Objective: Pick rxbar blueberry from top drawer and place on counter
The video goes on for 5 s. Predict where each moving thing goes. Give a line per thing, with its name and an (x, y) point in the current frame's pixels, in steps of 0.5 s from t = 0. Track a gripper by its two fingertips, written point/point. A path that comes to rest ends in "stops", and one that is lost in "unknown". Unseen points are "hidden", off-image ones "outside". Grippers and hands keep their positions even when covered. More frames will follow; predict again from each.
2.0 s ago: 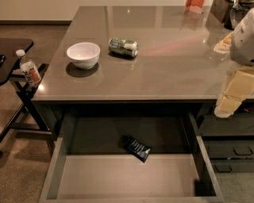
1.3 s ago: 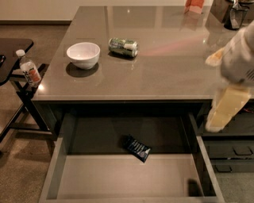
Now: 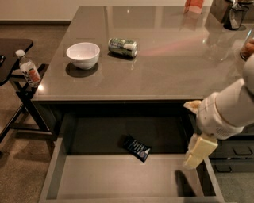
robot gripper: (186, 166)/(184, 105) (173, 171)/(176, 113) (165, 172)/(173, 116) (157, 171)/(167, 117) (143, 170)/(155, 121) (135, 171)/(150, 127) (129, 172)/(147, 130) (126, 170)/(145, 131) (126, 163)/(141, 134) (127, 155)/(137, 137) (128, 152)/(135, 139)

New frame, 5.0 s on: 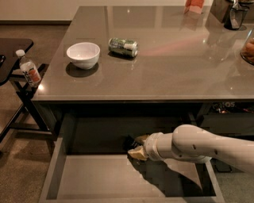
dark blue snack bar: (137, 147) (137, 147) (141, 143) (146, 136) (151, 129) (158, 103) (157, 91) (151, 63) (142, 41) (145, 43) (147, 45)
robot gripper: (128, 152)/(135, 139) (128, 152)/(135, 139) (131, 148)/(138, 134) (136, 141)/(143, 126) (141, 135)/(147, 118) (148, 110)/(153, 91) (147, 100)/(152, 80) (142, 71)/(146, 52) (133, 49)/(137, 29) (136, 50)/(140, 32) (139, 52)/(143, 35)

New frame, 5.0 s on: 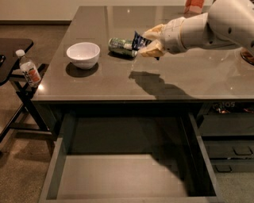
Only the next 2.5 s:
dark blue snack bar: (147, 45) (146, 55) (144, 60) (142, 64) (140, 67) (138, 71)
robot gripper: (139, 52)/(143, 35) (137, 61)/(141, 45) (136, 66)/(139, 50) (136, 69)/(139, 51) (136, 74)/(141, 46) (137, 79)/(143, 42)

